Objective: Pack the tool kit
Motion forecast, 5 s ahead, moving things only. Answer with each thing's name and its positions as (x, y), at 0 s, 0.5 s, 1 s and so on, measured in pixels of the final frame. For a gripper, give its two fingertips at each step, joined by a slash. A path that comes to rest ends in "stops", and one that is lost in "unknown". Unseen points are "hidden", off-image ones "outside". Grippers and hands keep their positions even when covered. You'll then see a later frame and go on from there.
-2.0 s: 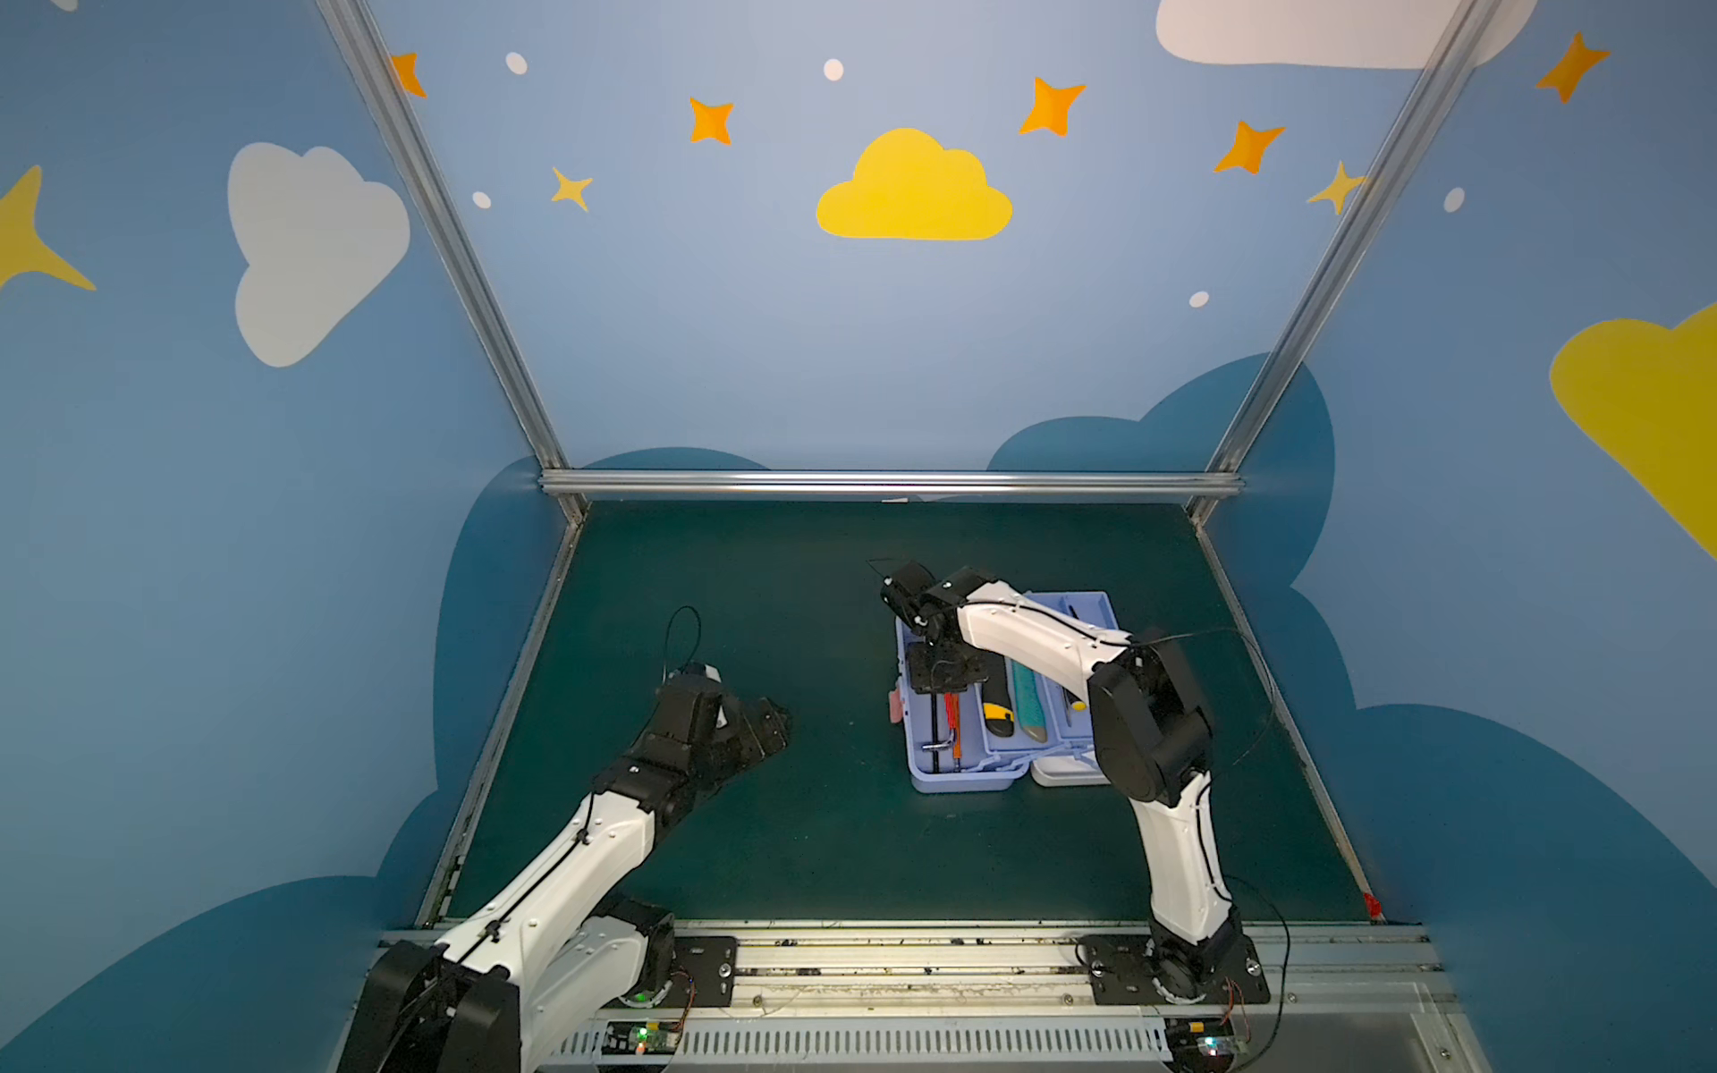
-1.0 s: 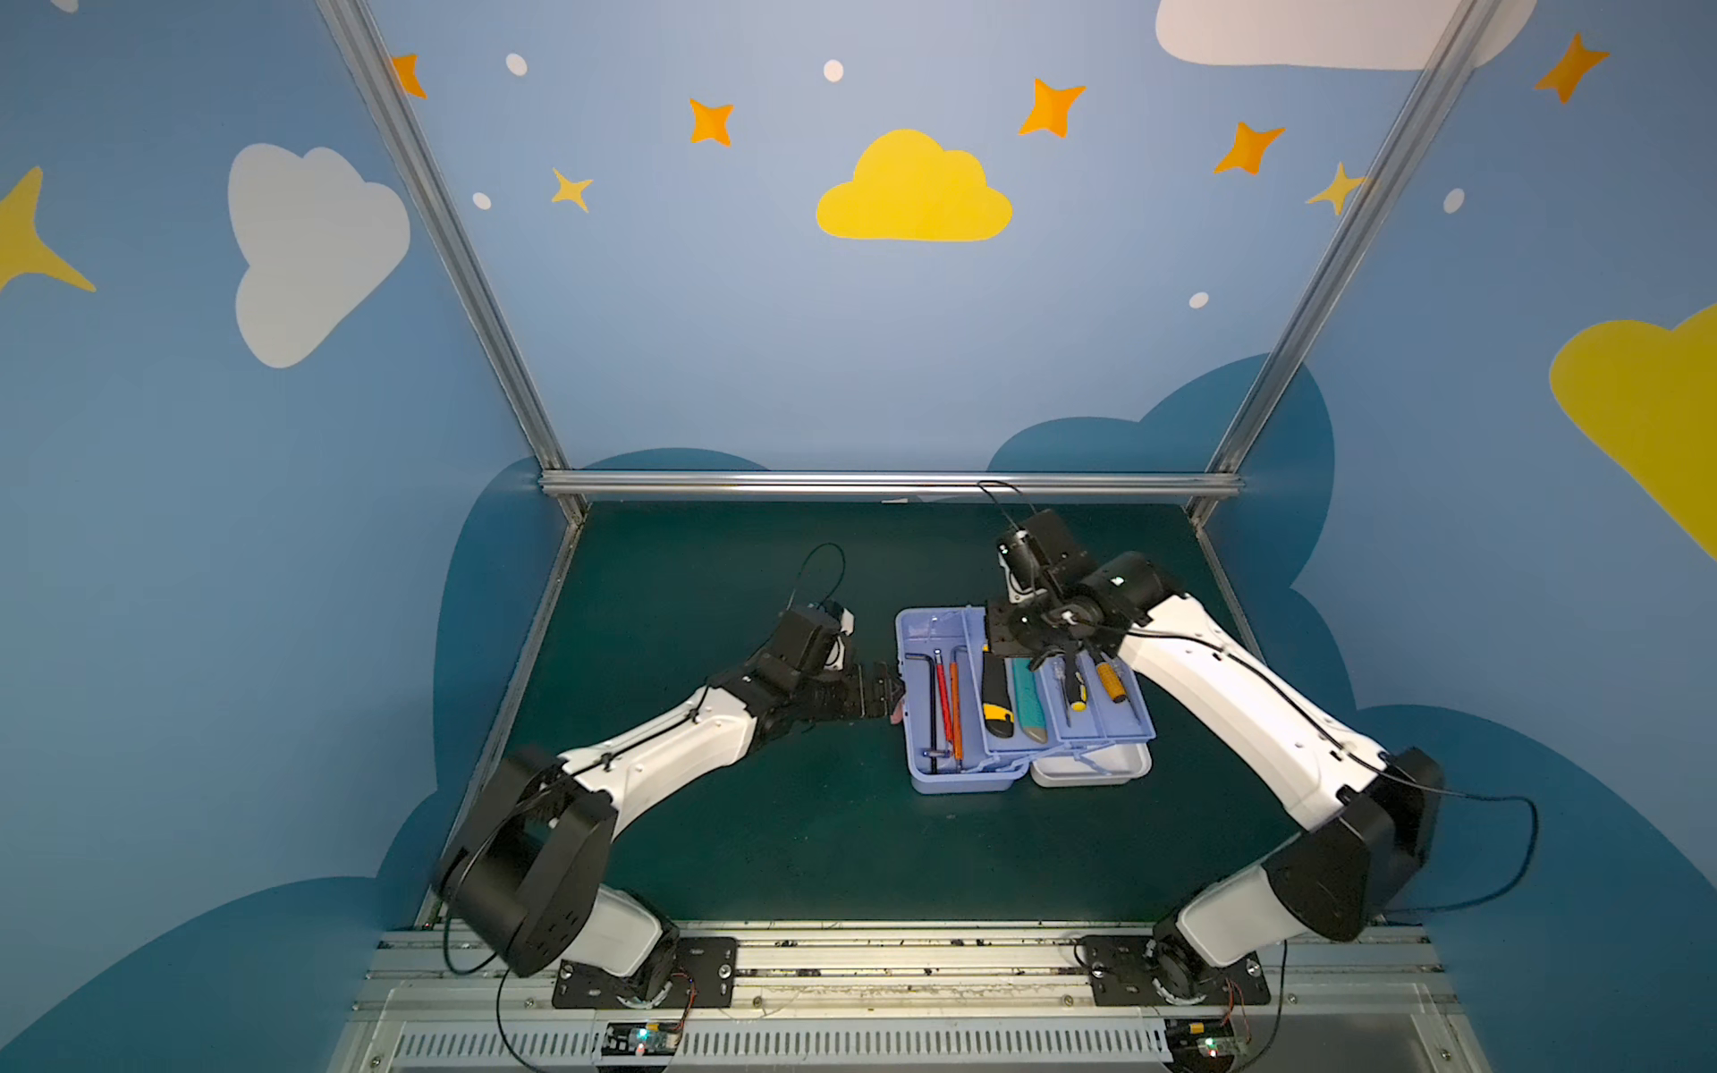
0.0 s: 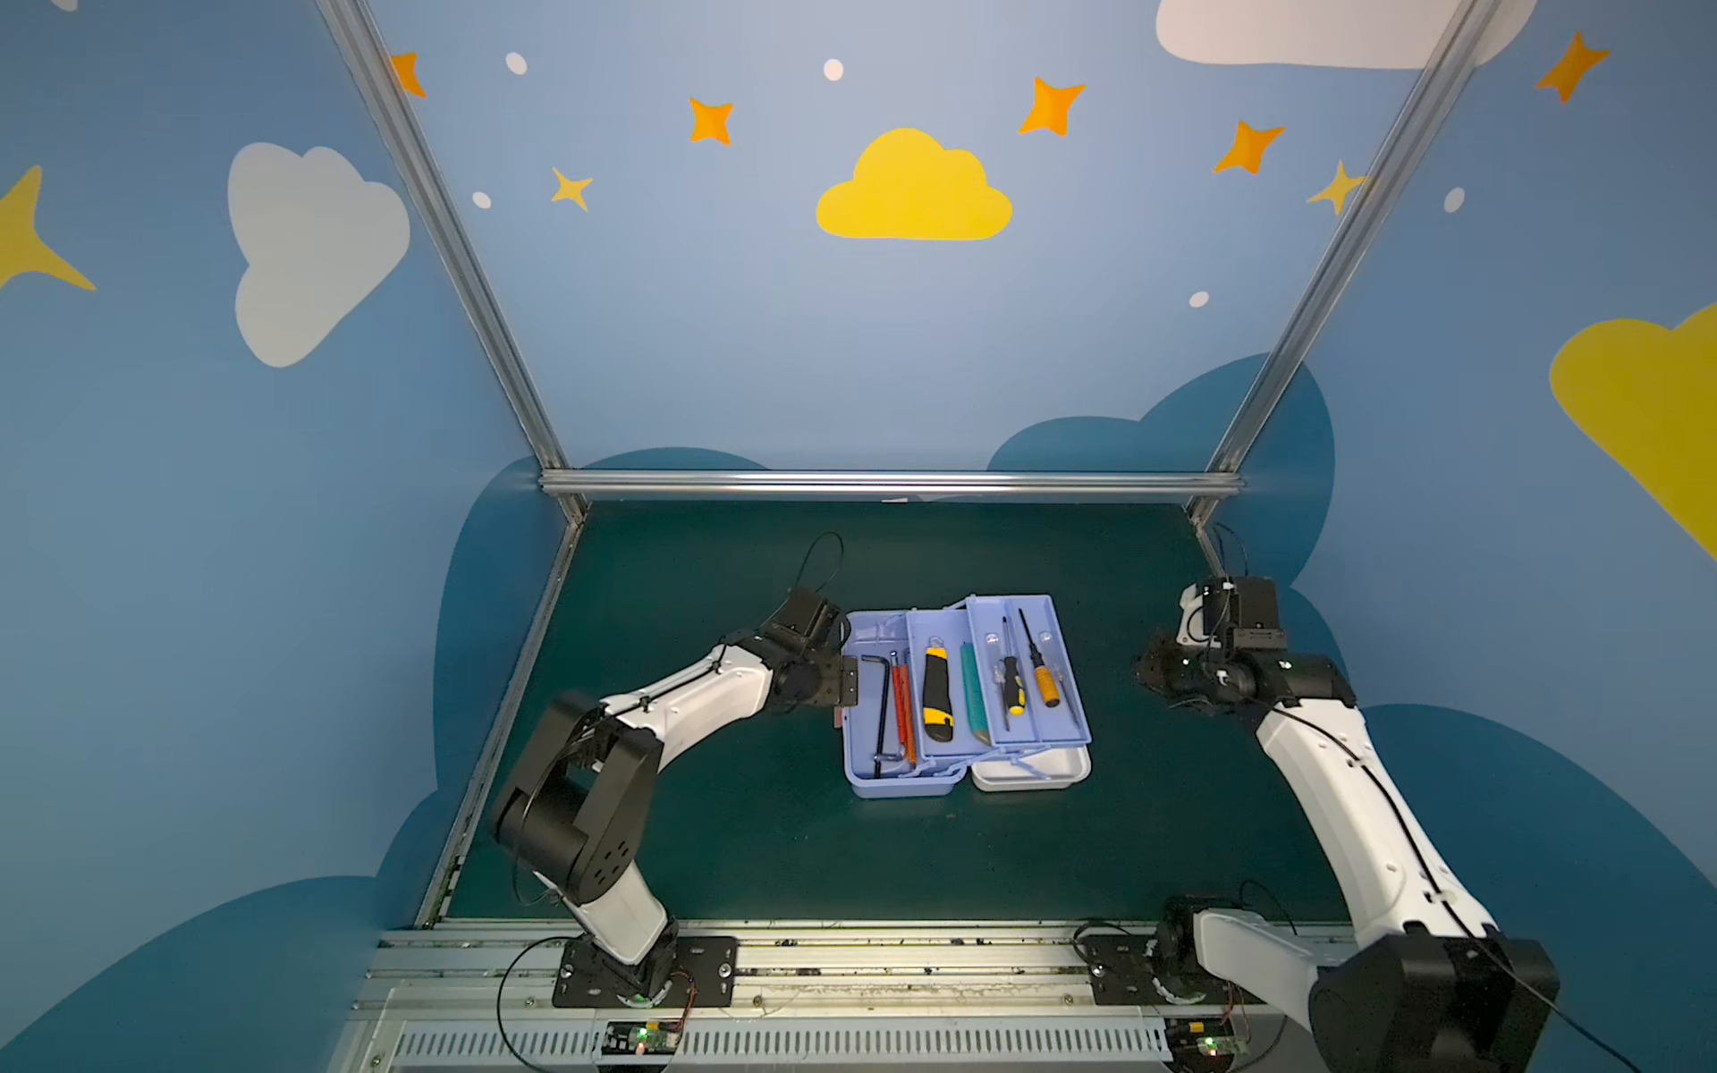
blue toolbox with white lid: (963, 697) (955, 697) (955, 697) (955, 697) (952, 692) (943, 685) (912, 686) (888, 692) (895, 693) (918, 695) (936, 695)
left gripper: (856, 676)/(856, 689) (838, 648)/(838, 662) (832, 684)/(832, 697) (829, 681)/(829, 695) (832, 684)/(832, 697) (834, 684)/(834, 697) (824, 677)/(824, 689) (825, 668)/(825, 679) (869, 691)/(869, 702) (916, 718)/(914, 730) (908, 740)/(905, 753)
right gripper: (1138, 668)/(1143, 681) (1108, 680)/(1113, 693) (1081, 687)/(1087, 697) (1070, 671)/(1076, 681) (1062, 655)/(1065, 665) (1024, 630)/(1027, 641) (946, 605)/(950, 615) (900, 610)/(907, 620) (916, 655)/(923, 663) (939, 659)/(944, 667) (951, 653)/(957, 661)

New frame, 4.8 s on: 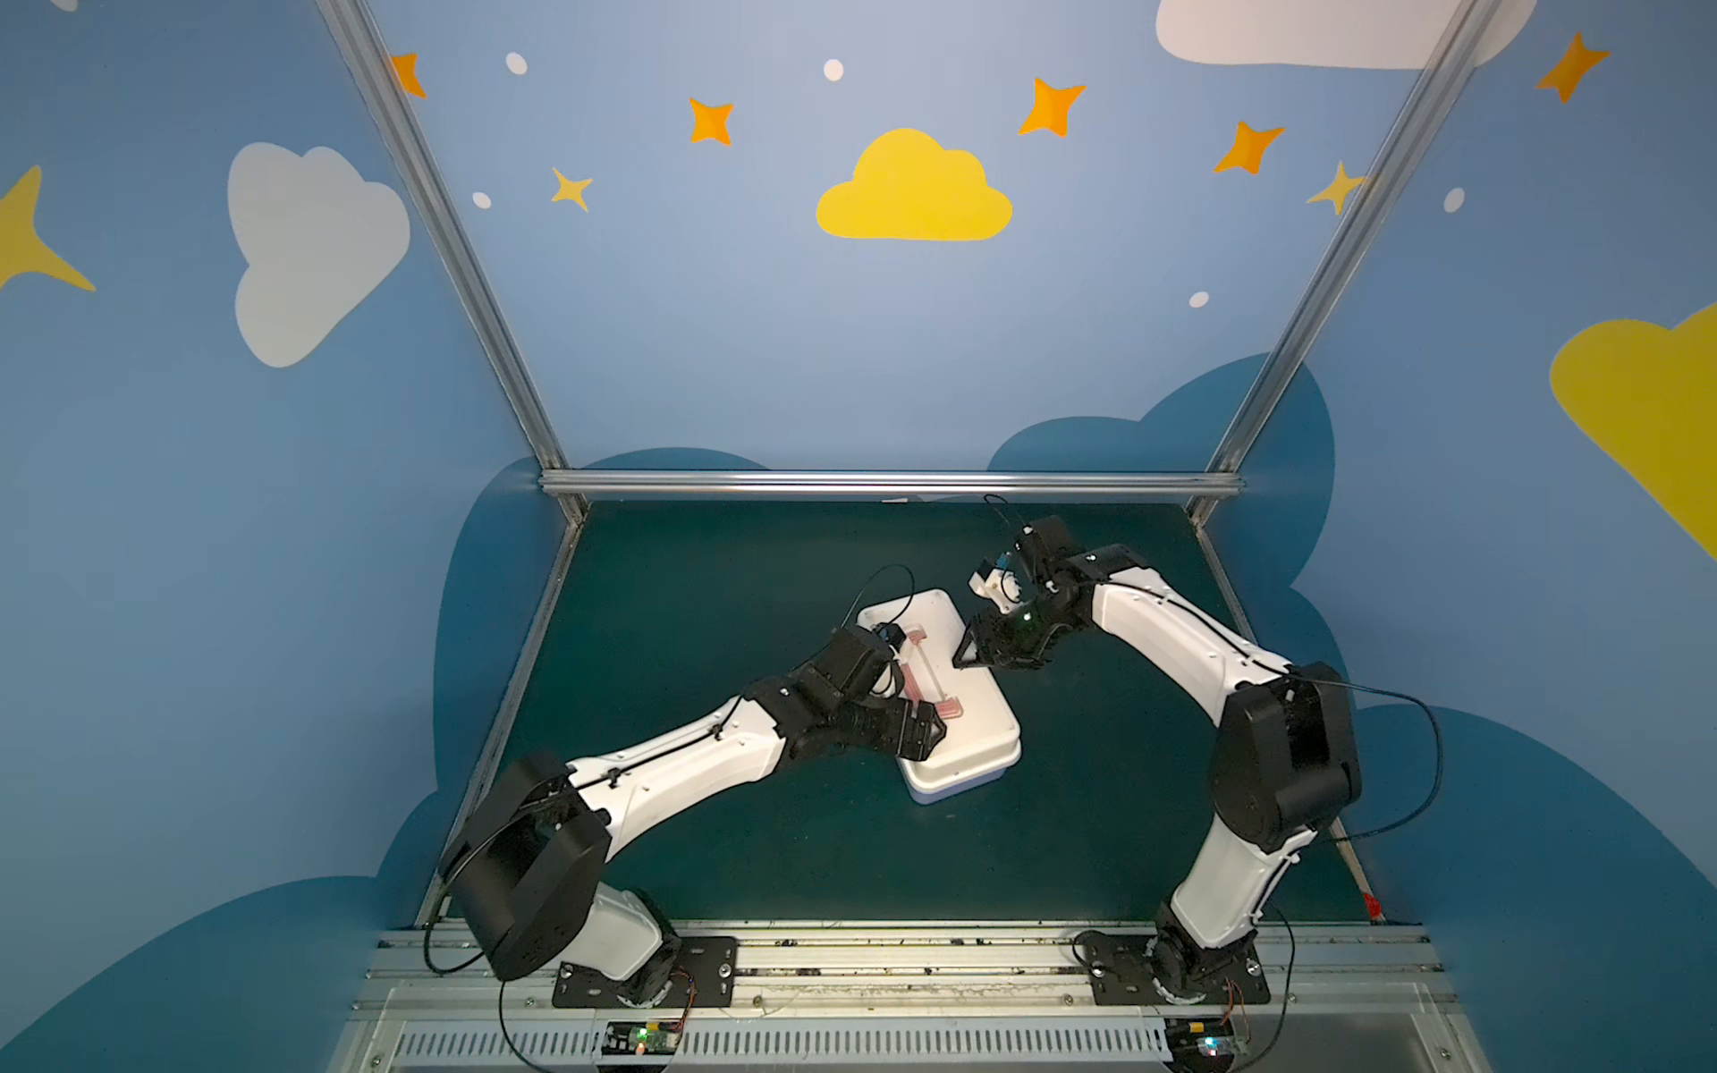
left gripper: (944, 727)/(942, 740) (853, 759)/(850, 773) (878, 766)/(873, 777) (889, 754)/(884, 767) (886, 745)/(883, 758) (877, 726)/(876, 739) (870, 719)/(872, 731) (861, 708)/(863, 719) stops

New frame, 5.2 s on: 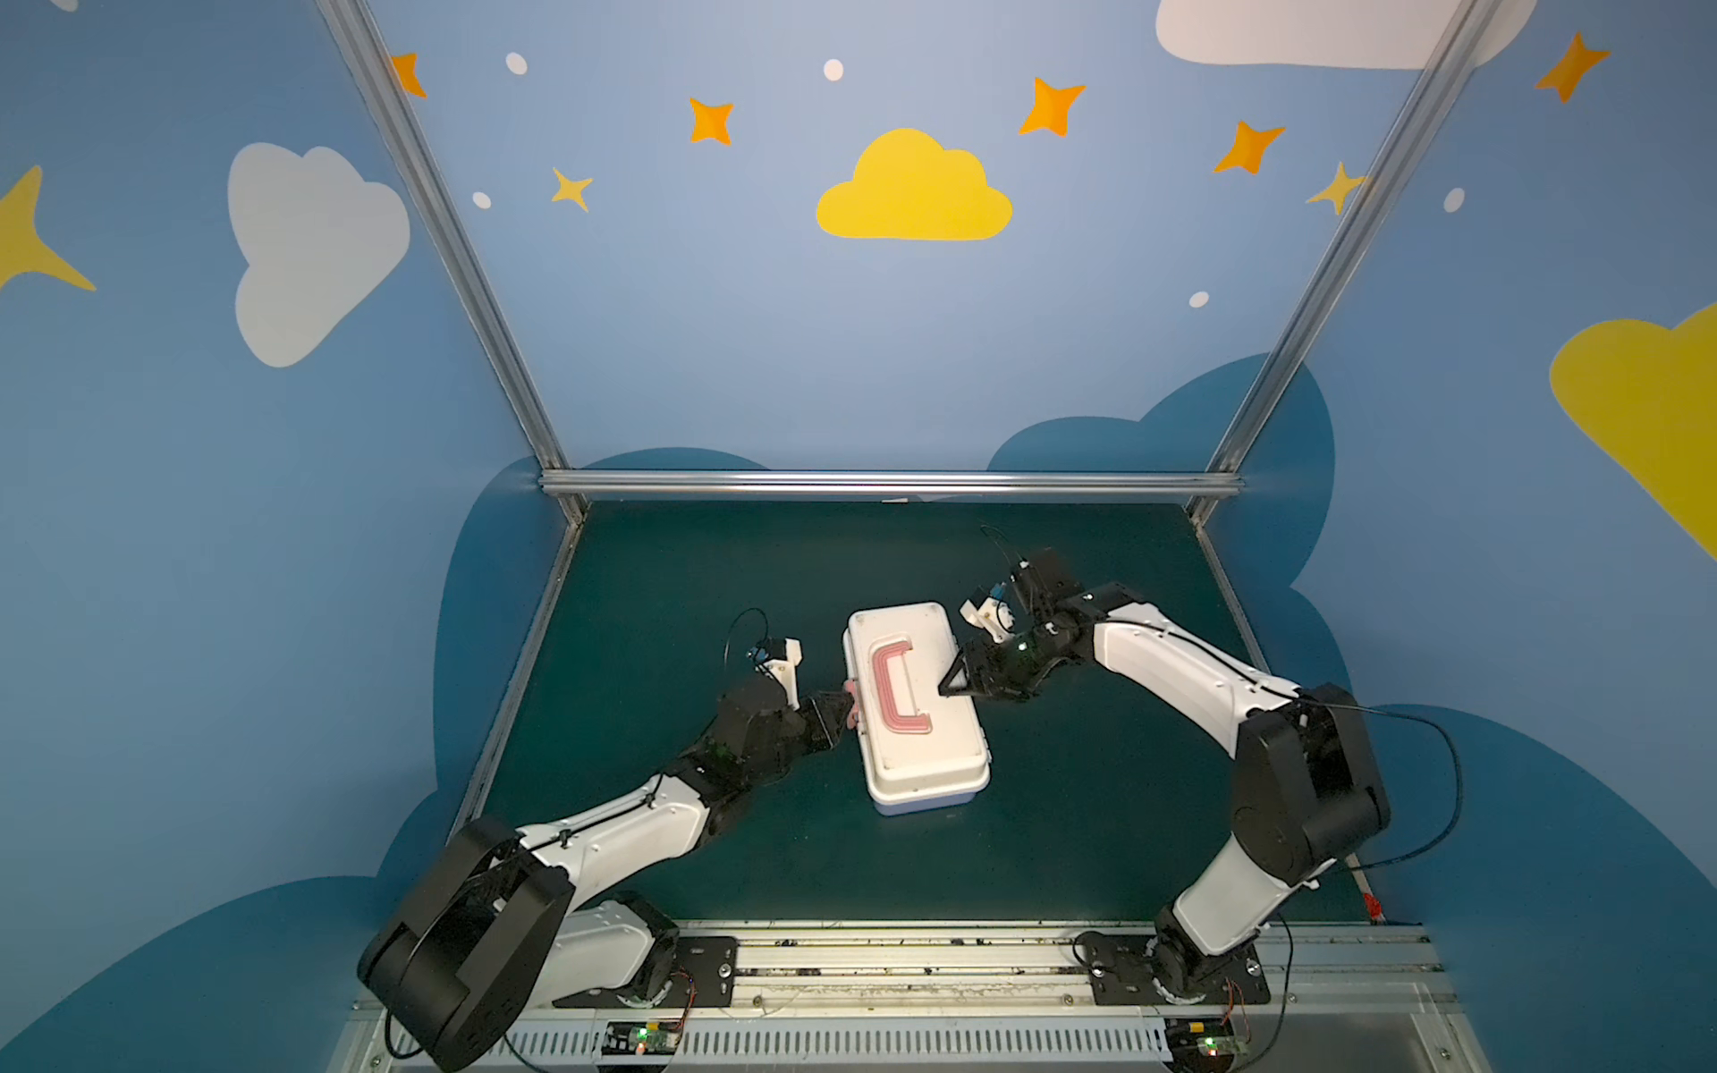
left gripper: (850, 700)/(853, 711) (853, 703)/(856, 714) (856, 708)/(858, 719) (858, 703)/(861, 714) (849, 708)/(852, 718) (851, 711)/(851, 722) (837, 735)/(837, 746) (832, 756)/(832, 767) (864, 767)/(861, 778) (859, 750)/(857, 761) (849, 729)/(850, 739)

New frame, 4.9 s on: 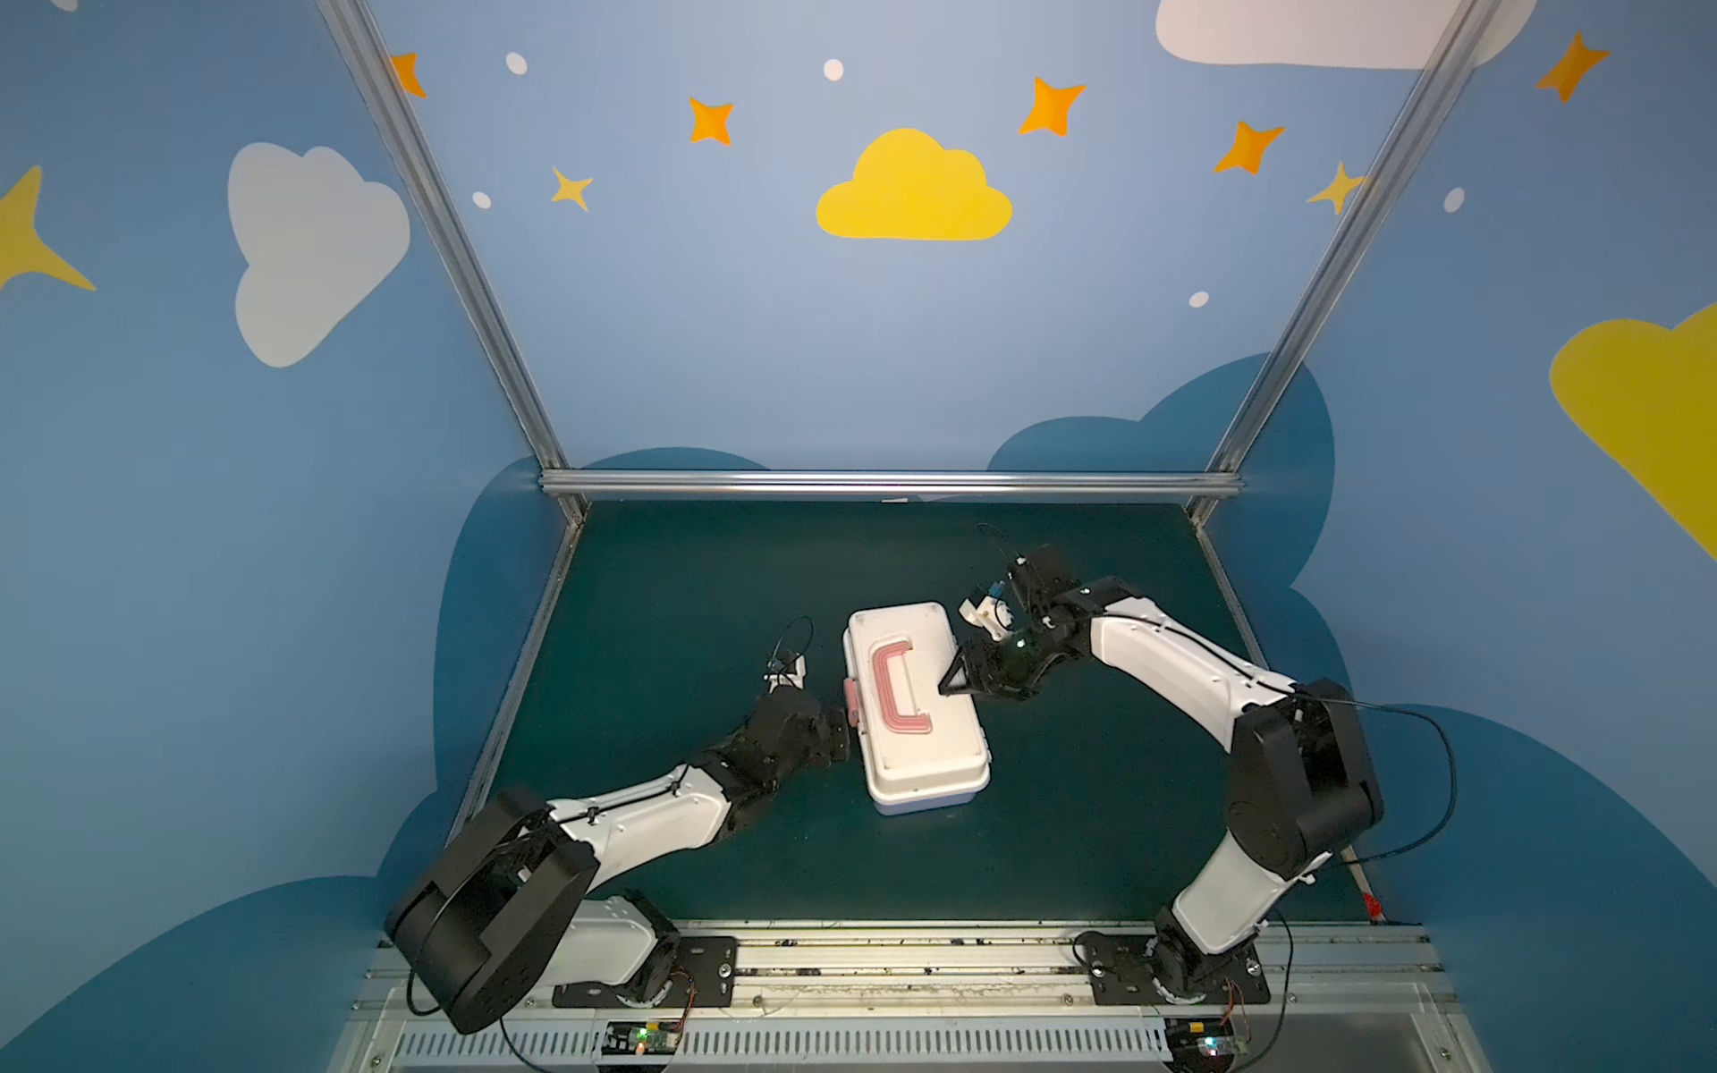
left gripper: (850, 735)/(850, 746) (845, 703)/(848, 714) (848, 703)/(850, 714) (850, 704)/(852, 714) (854, 705)/(856, 716) (857, 704)/(859, 714) (848, 706)/(850, 717) (819, 717)/(821, 728) (850, 709)/(853, 719) stops

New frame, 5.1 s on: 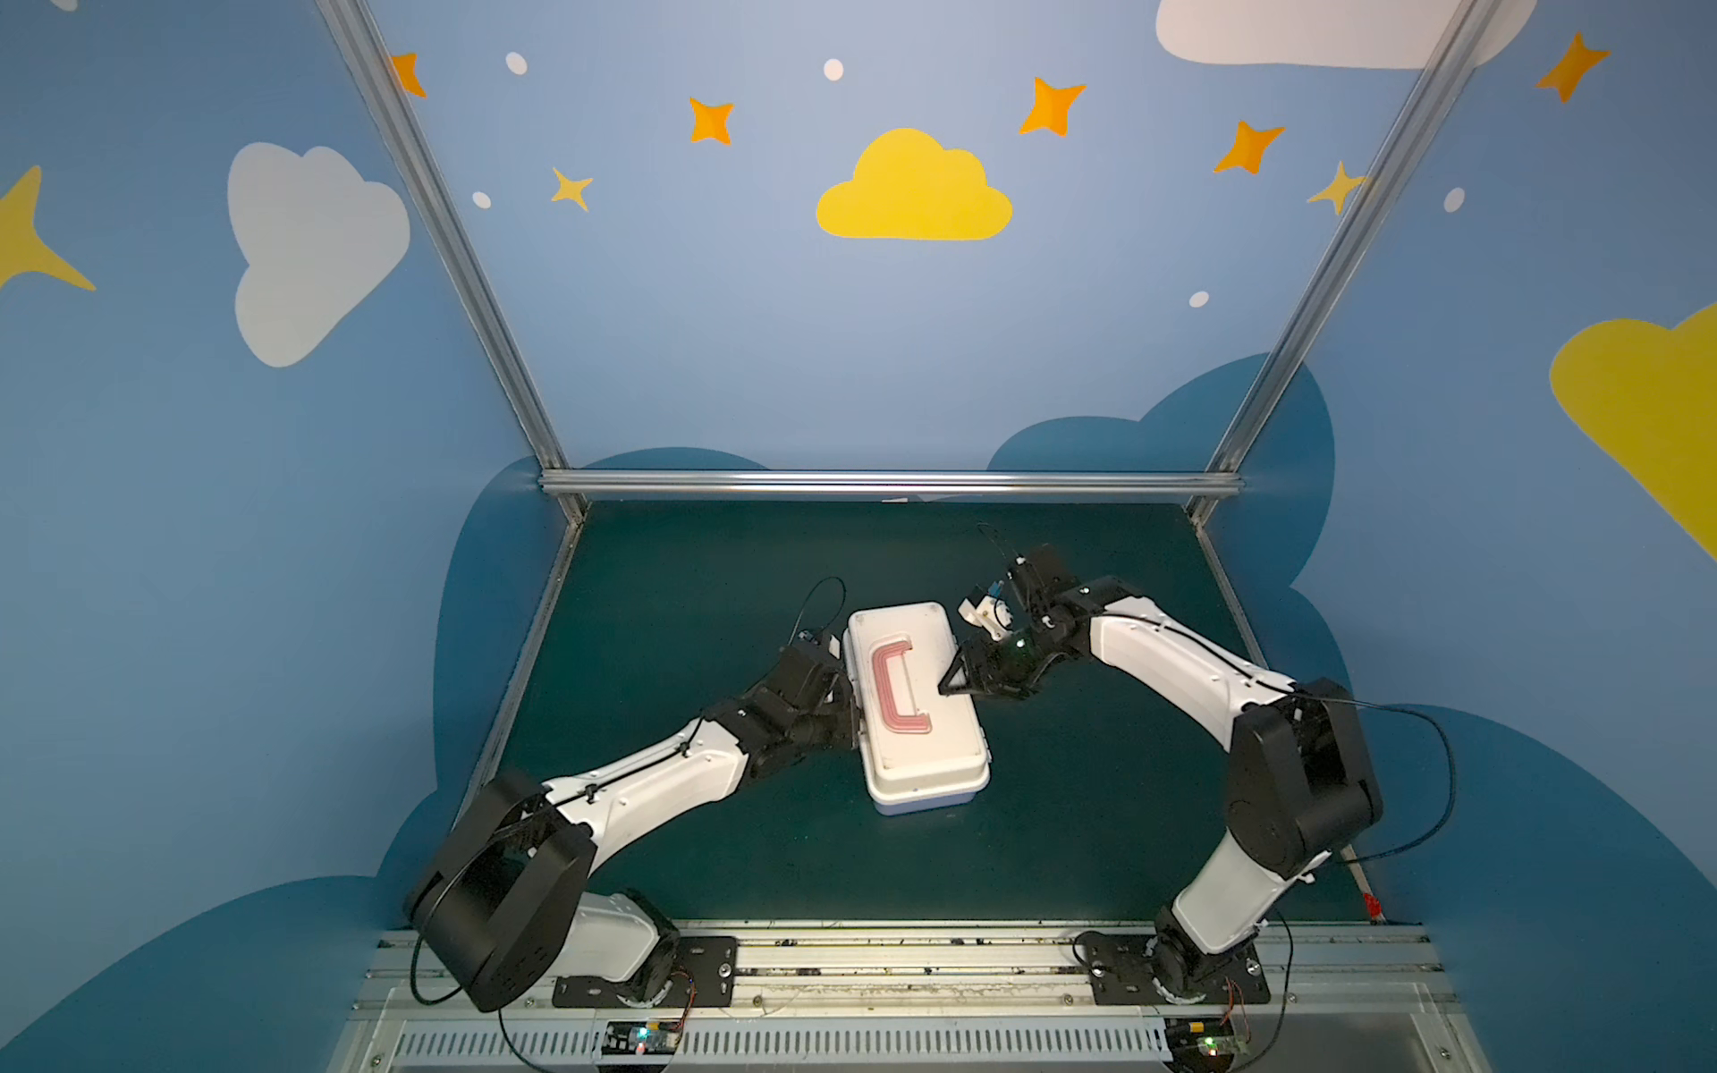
left gripper: (858, 719)/(858, 730) (811, 740)/(811, 751) (805, 735)/(805, 746) (836, 744)/(836, 755) (851, 746)/(851, 756) (862, 764)/(860, 775) (891, 781)/(886, 791) (890, 771)/(885, 782) (875, 752)/(873, 762) (867, 730)/(868, 741) (864, 719)/(867, 730)

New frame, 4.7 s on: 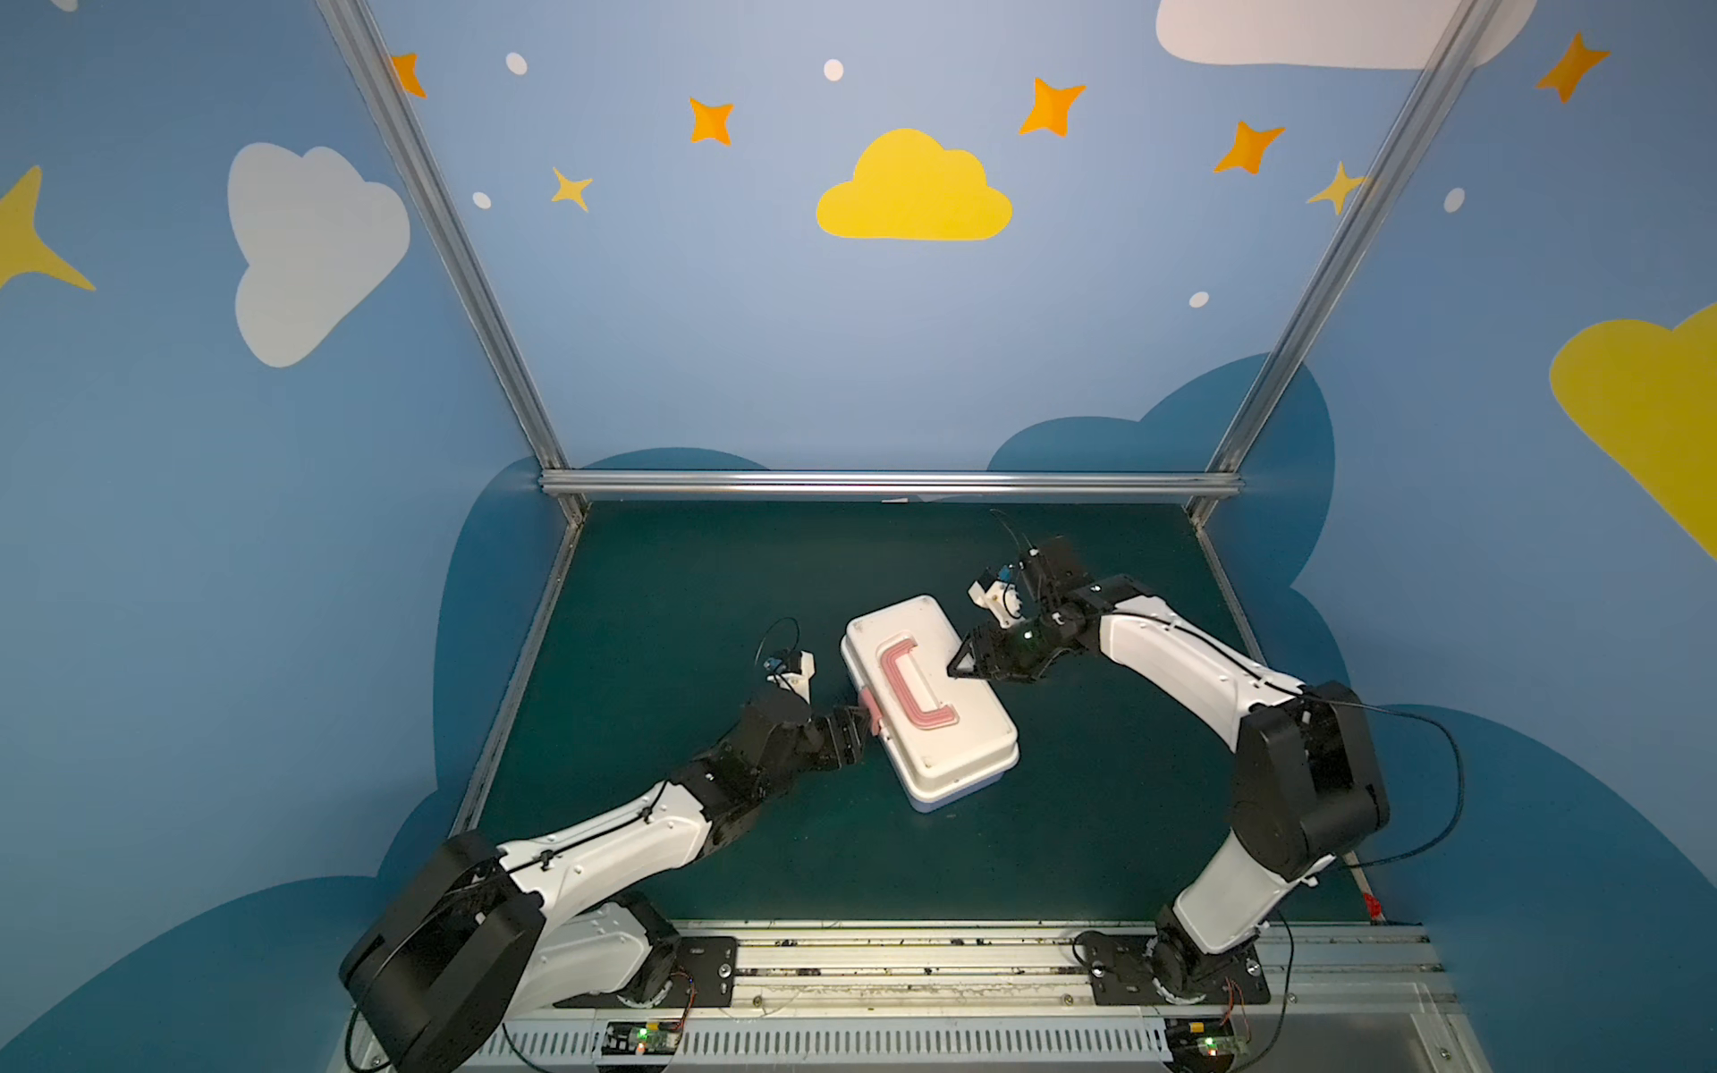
left gripper: (867, 722)/(869, 732) (863, 718)/(865, 728) (858, 718)/(861, 728) (856, 719)/(858, 730) (858, 723)/(861, 734) (861, 726)/(863, 737) (863, 722)/(866, 732) (846, 719)/(848, 730) (826, 735)/(829, 745) (842, 730)/(845, 740) (861, 719)/(864, 730)

